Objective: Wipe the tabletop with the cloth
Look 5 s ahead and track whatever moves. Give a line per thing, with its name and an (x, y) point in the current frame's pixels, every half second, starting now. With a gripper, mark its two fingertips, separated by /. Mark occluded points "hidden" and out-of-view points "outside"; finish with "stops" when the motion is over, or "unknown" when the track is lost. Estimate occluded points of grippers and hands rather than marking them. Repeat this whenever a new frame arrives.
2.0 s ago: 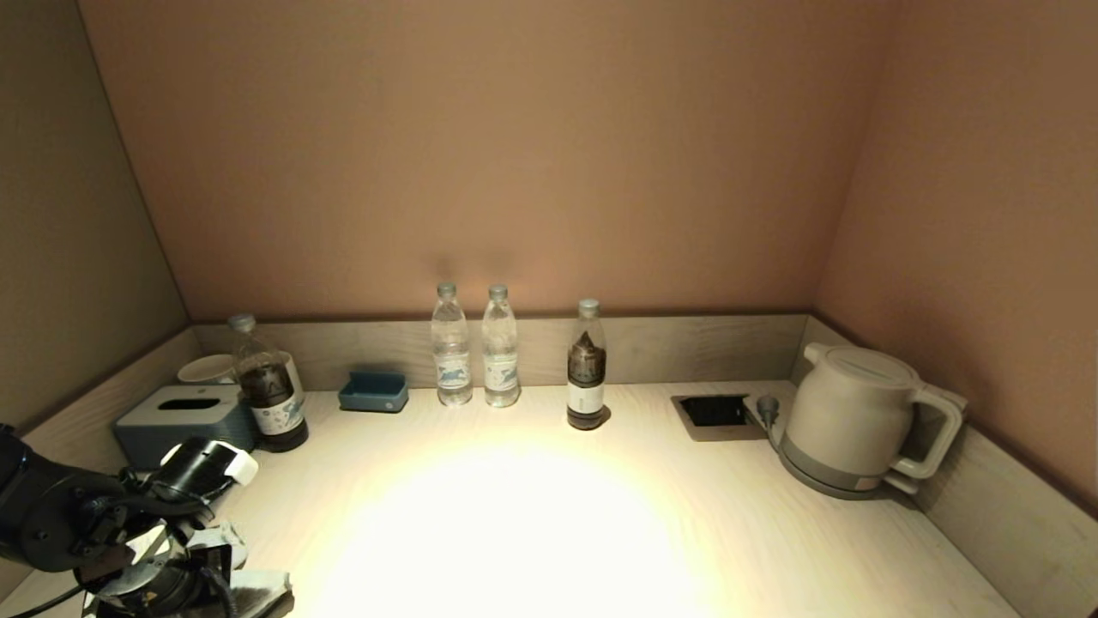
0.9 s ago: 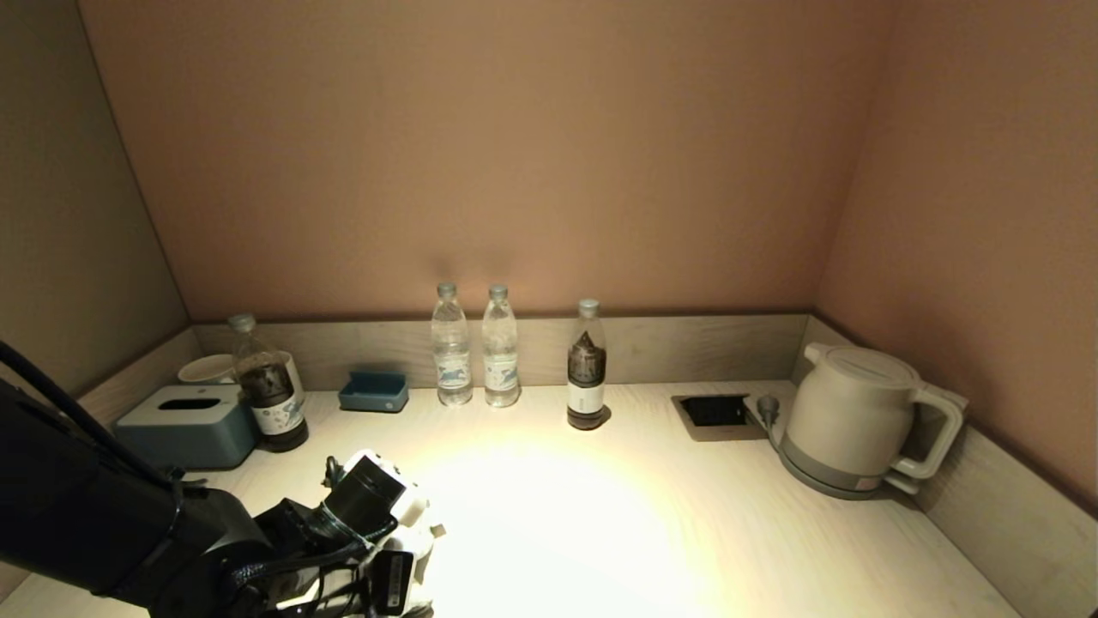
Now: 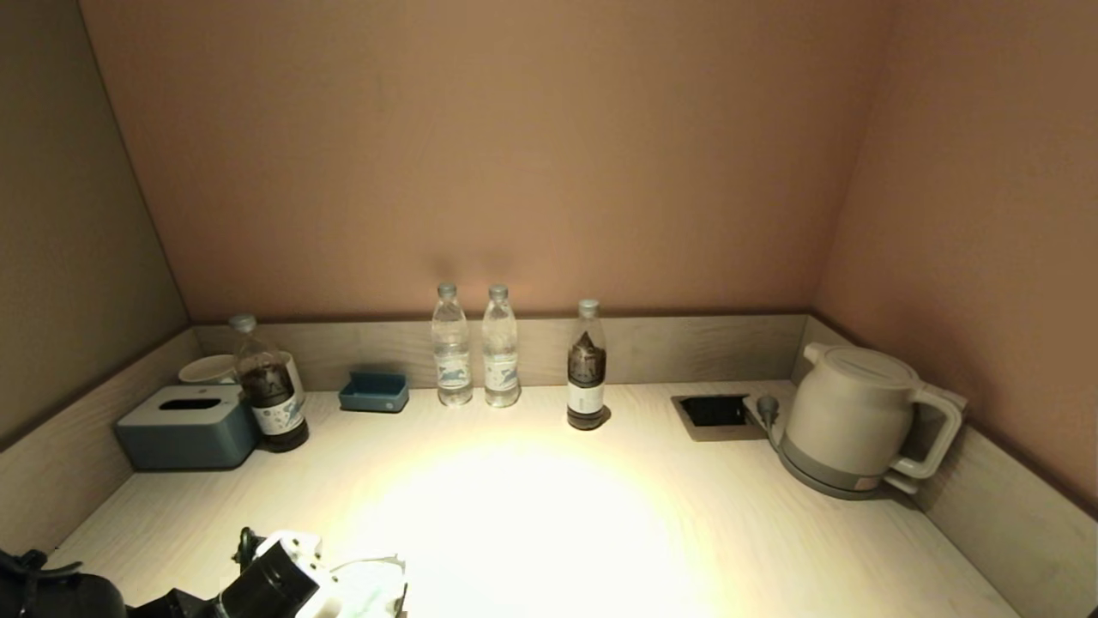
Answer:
light blue cloth: (343, 601) (244, 590) (181, 578) (159, 568) (174, 544) (270, 511) (355, 530) (381, 561) (220, 559) (122, 533) (74, 492)
black robot gripper: (343, 616)/(331, 611) (245, 603)/(233, 597) (192, 579)/(181, 572) (173, 558)/(163, 553) (195, 532)/(185, 527) (280, 504)/(270, 497) (360, 534)/(349, 528) (382, 577)/(370, 571) (244, 557)/(232, 549) (151, 520)/(139, 512) (93, 474)/(83, 466)

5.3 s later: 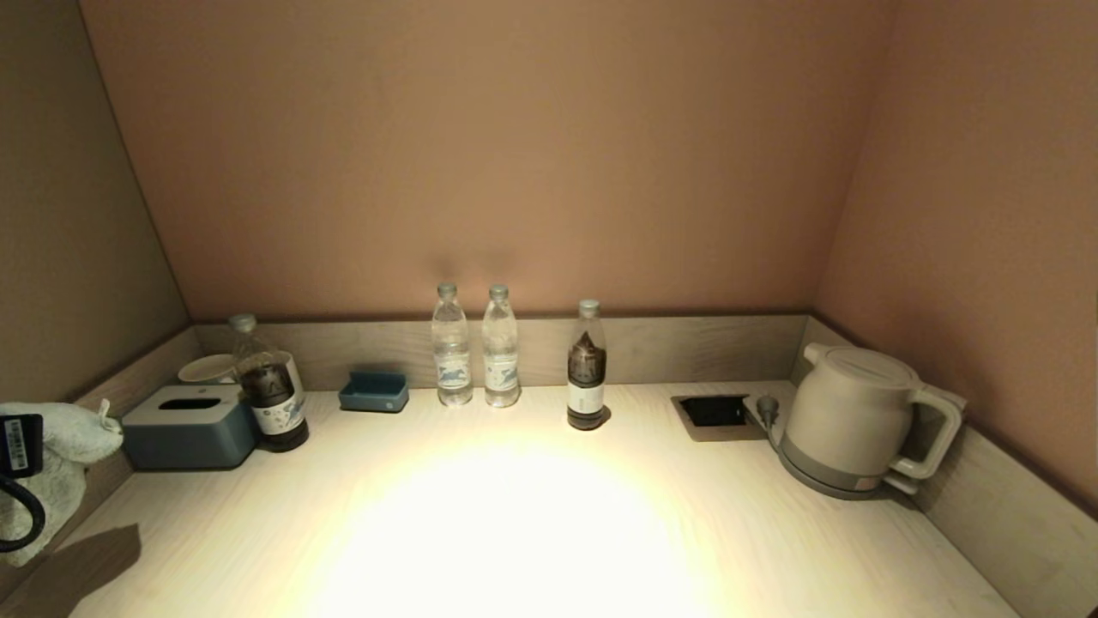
light blue cloth: (48, 470) (59, 498) (62, 524) (82, 534) (93, 538) stops
black robot gripper: (62, 450)/(53, 441) (60, 473)/(51, 464) (70, 494)/(62, 486) (90, 506)/(81, 497) (97, 513)/(88, 505) (99, 517)/(86, 507) (107, 515)/(74, 503) (118, 510)/(62, 500) outside outside outside

